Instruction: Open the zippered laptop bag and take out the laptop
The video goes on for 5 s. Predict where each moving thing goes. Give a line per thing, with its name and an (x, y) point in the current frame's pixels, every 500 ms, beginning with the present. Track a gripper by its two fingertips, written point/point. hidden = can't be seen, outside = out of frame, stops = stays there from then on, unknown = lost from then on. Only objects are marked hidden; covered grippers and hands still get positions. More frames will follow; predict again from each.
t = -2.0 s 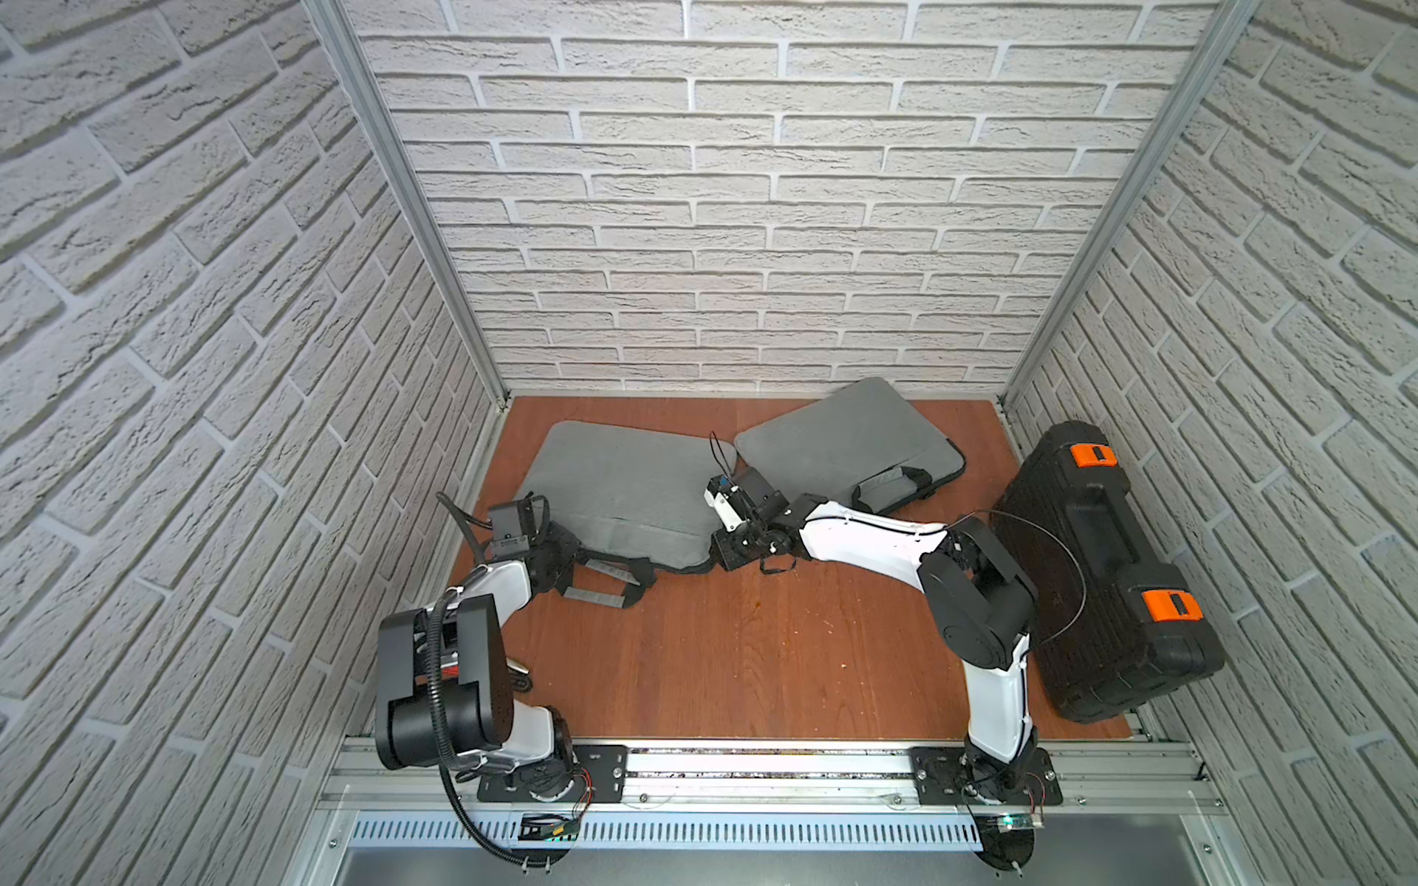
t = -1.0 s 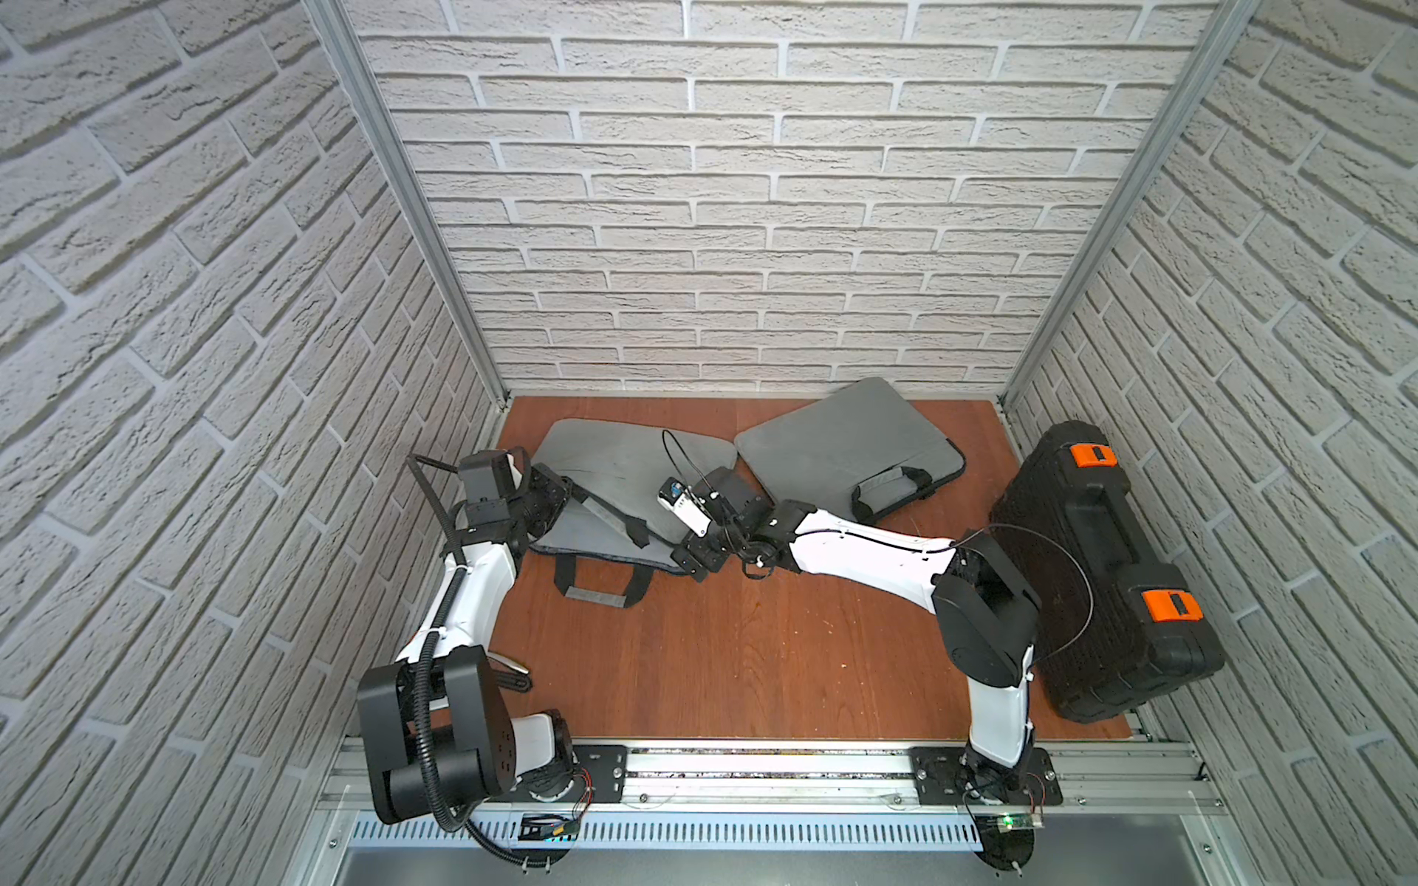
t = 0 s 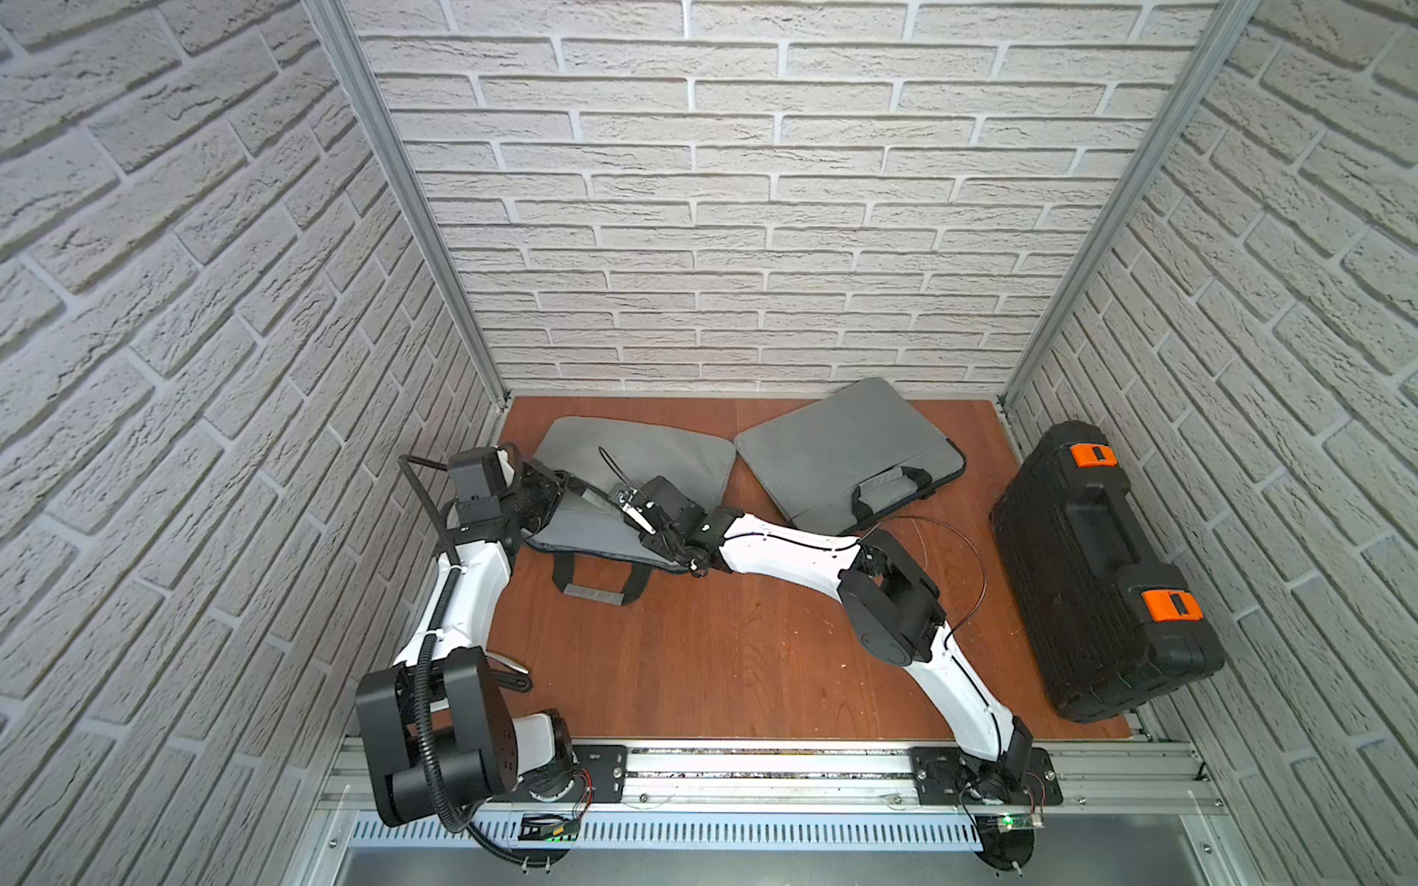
grey laptop bag with protruding handle: (627, 492) (623, 488) (616, 485) (609, 485) stops
robot's left gripper: (566, 476)/(566, 475) (539, 490)/(556, 448) (526, 514)/(547, 474) (585, 535)/(599, 500) (611, 525)/(619, 504) (615, 520)/(620, 502) (621, 505)/(622, 492) (623, 492)/(624, 483) (622, 489)/(622, 484) (613, 496)/(612, 491) (599, 510)/(598, 504)
robot's right gripper: (654, 523)/(668, 501) (666, 493)/(668, 491) (664, 470)/(667, 468) (662, 475)/(665, 473) stops

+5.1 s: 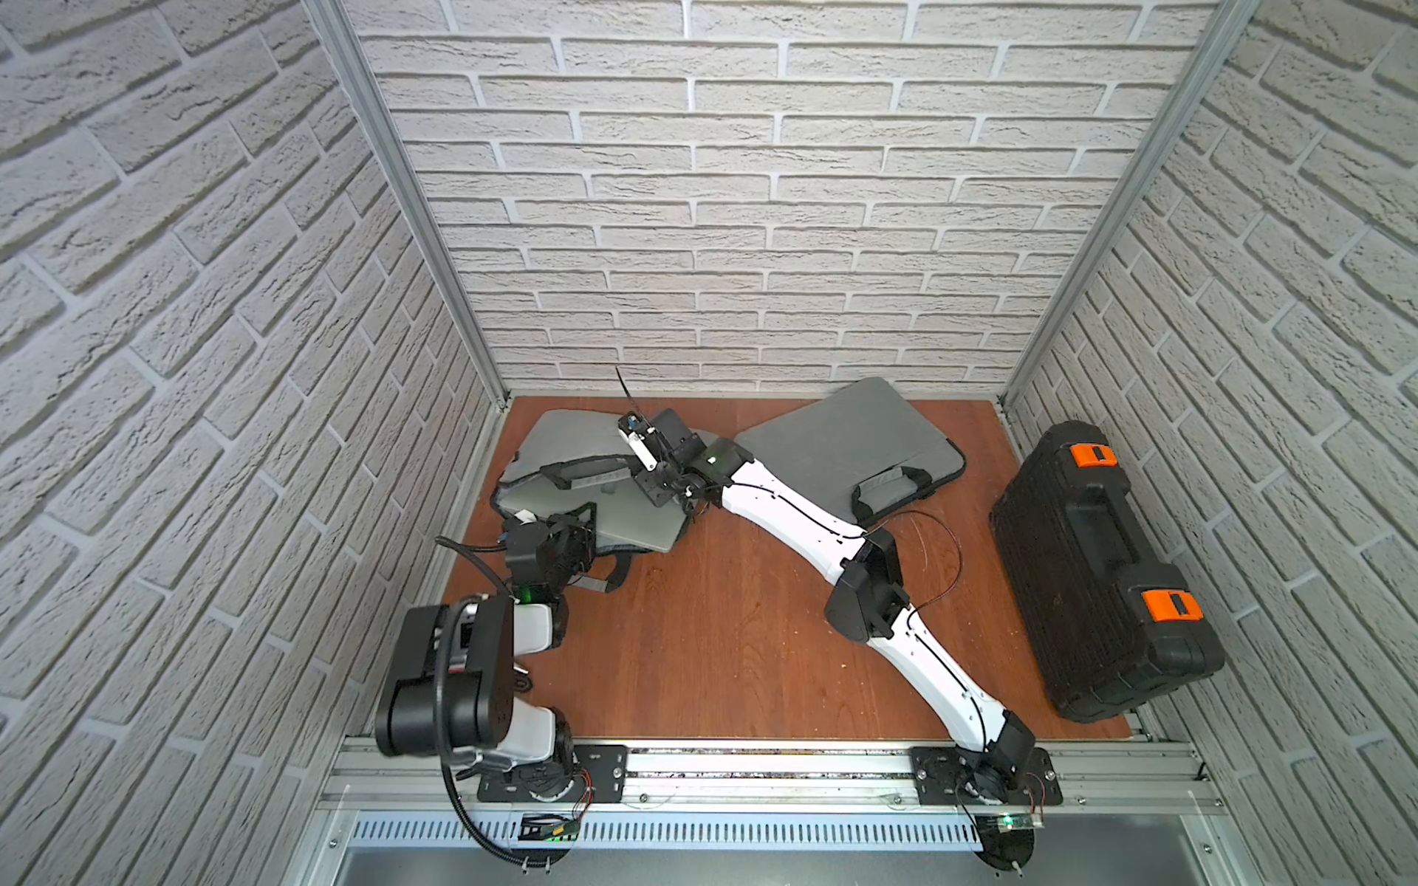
grey laptop bag with protruding handle: (600, 478) (604, 456) (605, 442) stops
silver laptop: (600, 498) (597, 519) (596, 534) (596, 547) (580, 572) (575, 587) (575, 595) (576, 596) (578, 595) (582, 591) (586, 584)
robot's left gripper: (596, 511)/(595, 506) (586, 531)/(586, 525) (587, 548)/(587, 542) (587, 559)/(587, 553) (577, 587)/(577, 580) (564, 610)/(565, 602) (569, 611)/(569, 604) (568, 614)/(569, 607) (570, 616)/(570, 609) (574, 614)/(574, 608) (576, 600)/(577, 593)
robot's right gripper: (653, 471)/(655, 469) (654, 454)/(656, 452) (635, 470)/(658, 454) (643, 483)/(678, 458) (661, 484)/(673, 477) (654, 512)/(674, 499) (664, 508)/(691, 493) (709, 499)/(741, 484) (756, 499)/(789, 490) (753, 516)/(786, 510) (732, 568)/(758, 577)

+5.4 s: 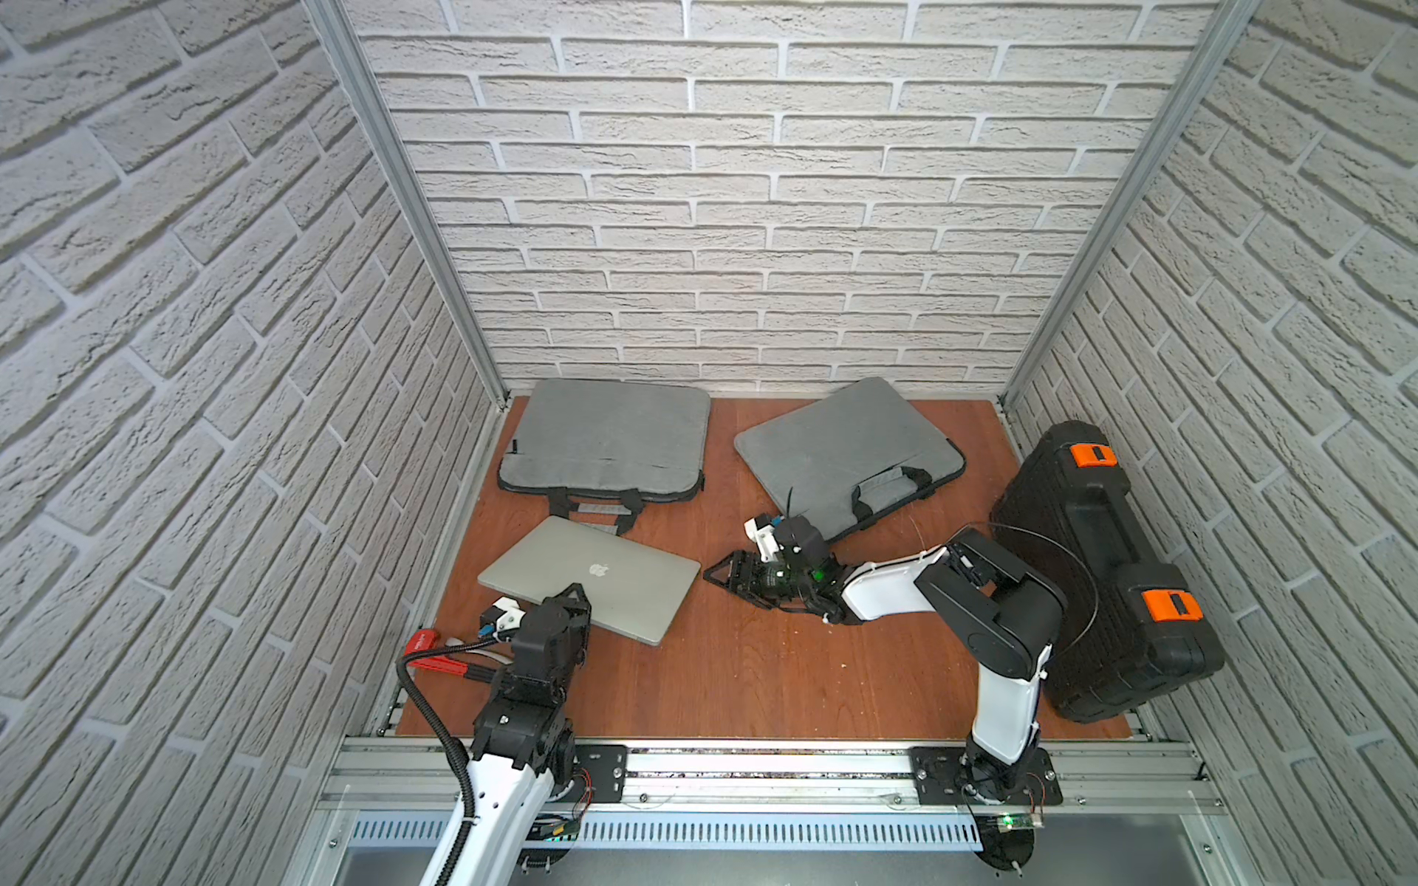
silver laptop: (589, 578) (595, 579) (601, 580) (601, 587) (608, 593) (623, 590) (635, 591) (643, 602) (630, 619) (621, 621) (619, 620)
robot's left gripper: (578, 595)/(579, 588) (578, 602)/(579, 596) (594, 604)/(595, 598) (597, 612)/(597, 594) (594, 631)/(595, 597) (589, 642)/(591, 603) (578, 641)/(580, 599) (540, 635)/(557, 583) (542, 589)/(566, 540) (561, 569)/(585, 524) (569, 560)/(593, 517)
robot's right gripper: (704, 578)/(725, 591) (678, 597)/(689, 610) (674, 589)/(680, 600) (675, 584)/(677, 591) (682, 588)/(684, 594) (696, 583)/(697, 587) (700, 583)/(702, 587) (713, 590)/(716, 594) (694, 604)/(697, 607) (684, 602)/(687, 605) (683, 602)/(686, 605)

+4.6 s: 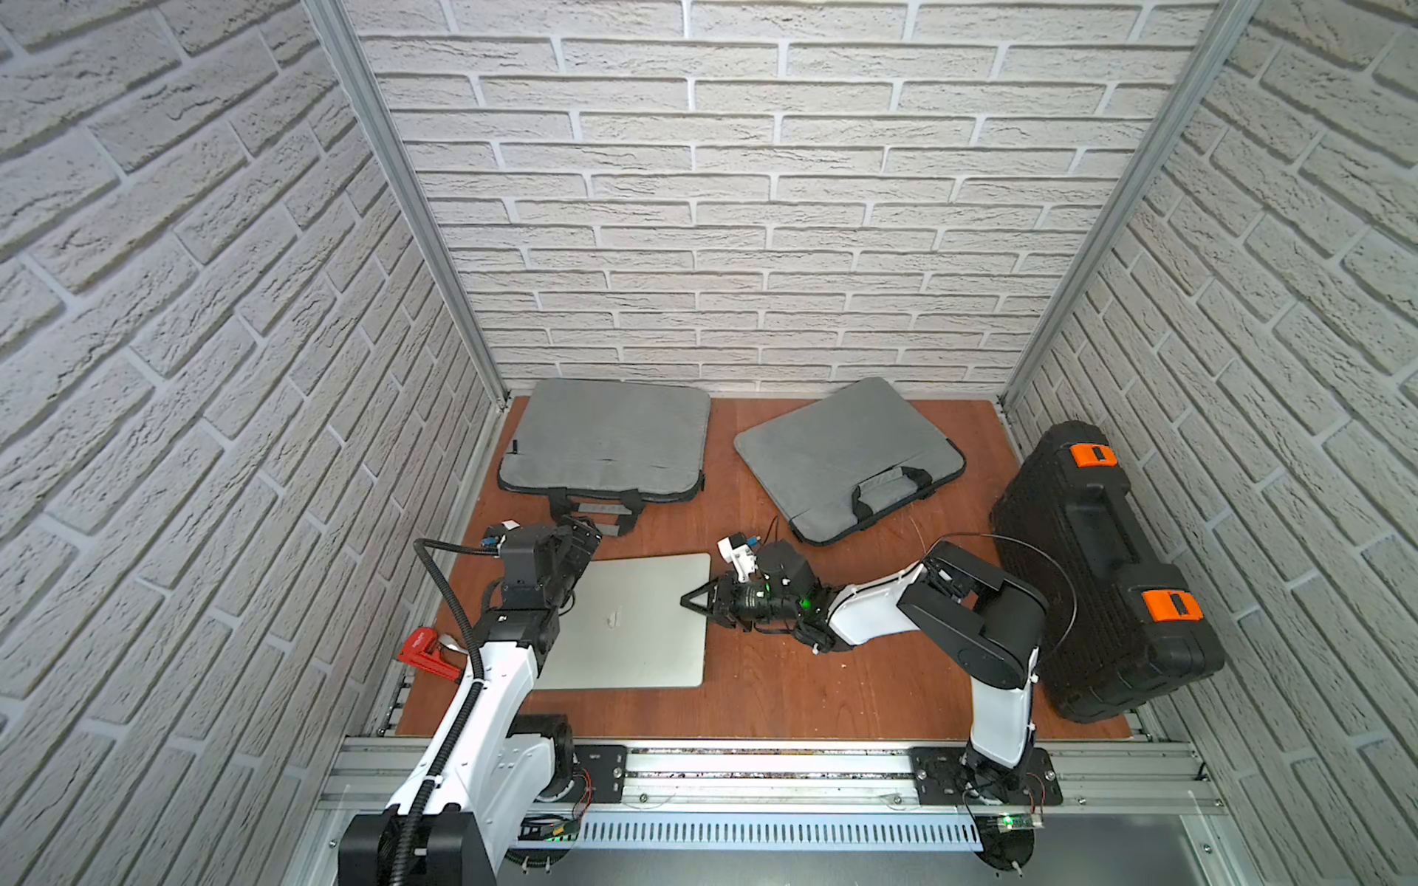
grey laptop bag with folded handle: (849, 456) (849, 456) (849, 456) (849, 456) (849, 456) (849, 456) (849, 456) (849, 456) (847, 462) (826, 472) (806, 481)
robot's left gripper: (564, 566)/(588, 521) (570, 560)/(594, 517) (565, 558)/(588, 515) (557, 566)/(564, 520) (612, 503)/(638, 466) (725, 484)/(758, 462) (727, 457)/(761, 438) (735, 443)/(753, 431) (746, 449)/(748, 449) (734, 503)/(736, 502) (728, 535)/(730, 534)
robot's right gripper: (684, 602)/(687, 605) (683, 601)/(687, 605) (694, 597)/(705, 605) (751, 567)/(773, 575) (804, 499)/(835, 500) (848, 497)/(879, 501) (844, 499)/(874, 504) (846, 501)/(876, 506) (855, 514)/(883, 520) (855, 521)/(884, 525) (844, 510)/(874, 512)

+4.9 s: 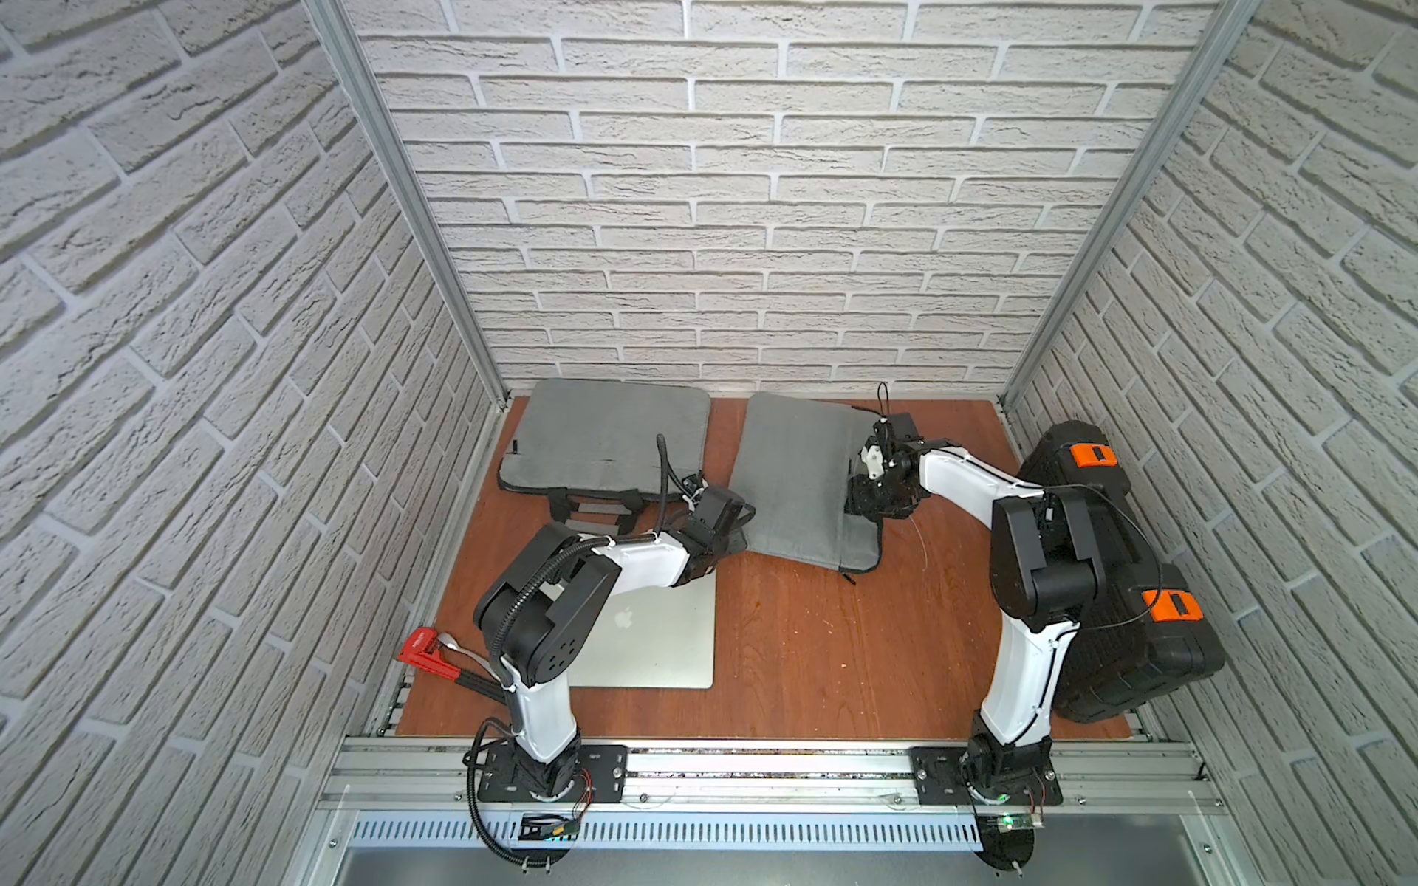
robot's left gripper: (728, 535)/(730, 534) (719, 541)/(734, 534) (713, 536)/(751, 526) (703, 526)/(743, 522) (707, 535)/(738, 532) (716, 535)/(739, 532) (723, 534)/(732, 533) (725, 531)/(727, 531) (724, 531)/(726, 530) (720, 503)/(722, 502) (688, 473)/(720, 462)
robot's right gripper: (844, 510)/(872, 513) (858, 516)/(894, 515) (852, 583)/(894, 580) (834, 595)/(871, 595) (825, 580)/(854, 580) (829, 576)/(849, 575) (837, 576)/(841, 575) (853, 580)/(855, 580) (875, 576)/(876, 576) (854, 578)/(855, 578) (820, 585)/(821, 585)

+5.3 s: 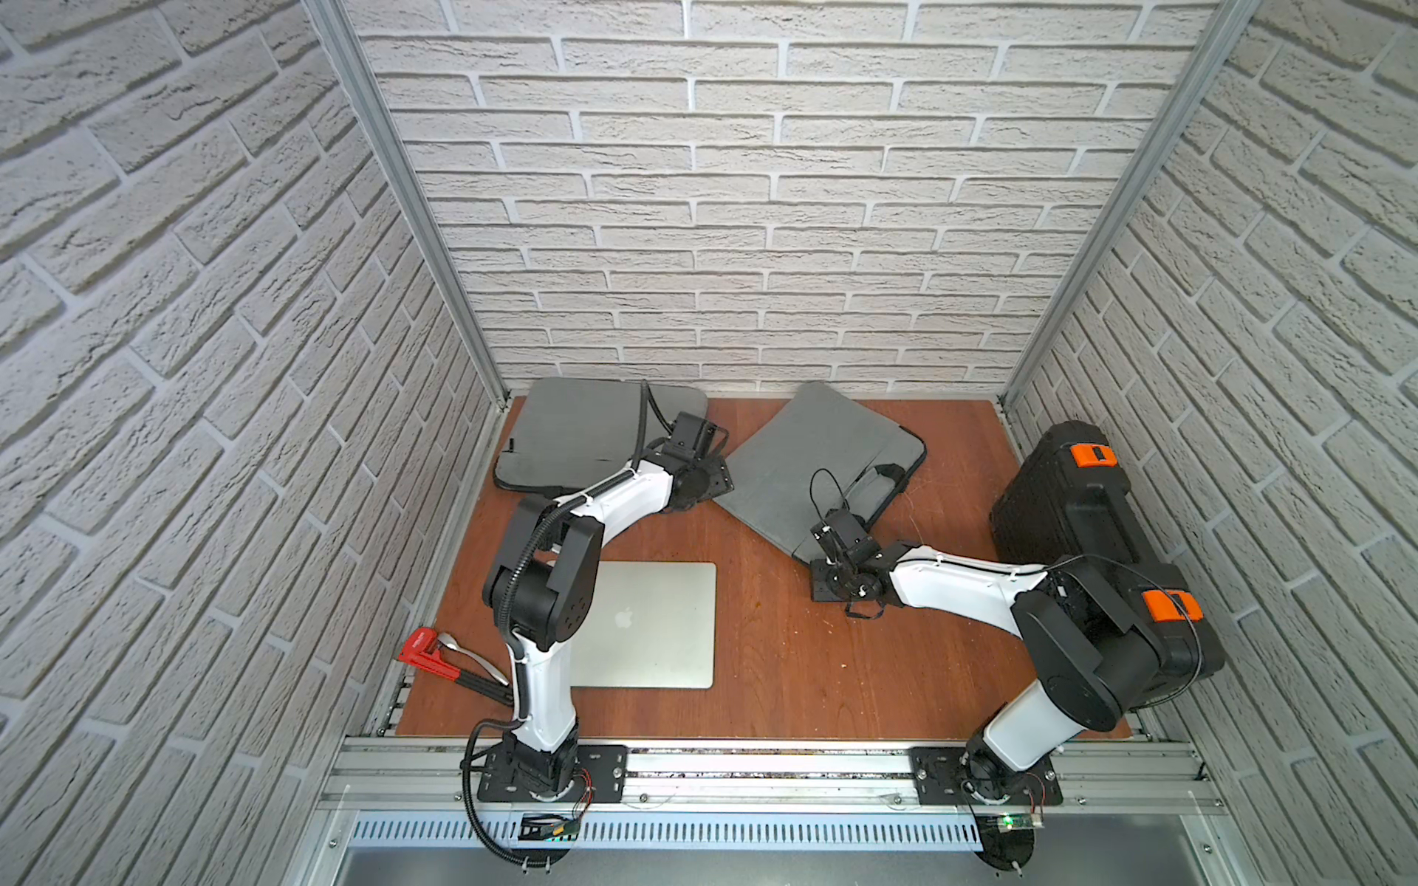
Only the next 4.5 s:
grey laptop bag with folded handle: (815, 472) (815, 472) (815, 472) (815, 472) (816, 473) (818, 474) (819, 474) (828, 472) (838, 470) (849, 468)
robot's left gripper: (696, 493)/(728, 481) (769, 540)/(797, 532) (784, 556)/(812, 547) (798, 561)/(811, 557) (809, 560)/(811, 559) (811, 560)/(814, 559) (813, 559)/(816, 558) (790, 548)/(792, 547) (758, 531)/(761, 530) (771, 524)/(778, 521)
robot's right gripper: (821, 585)/(822, 585) (821, 585)/(822, 585) (822, 585)/(823, 585) (820, 584)/(821, 584) (833, 584)/(834, 584) (851, 584)/(852, 584) (862, 578)/(863, 578) (836, 577)/(837, 577) (788, 571)/(789, 571) (792, 569)/(793, 569)

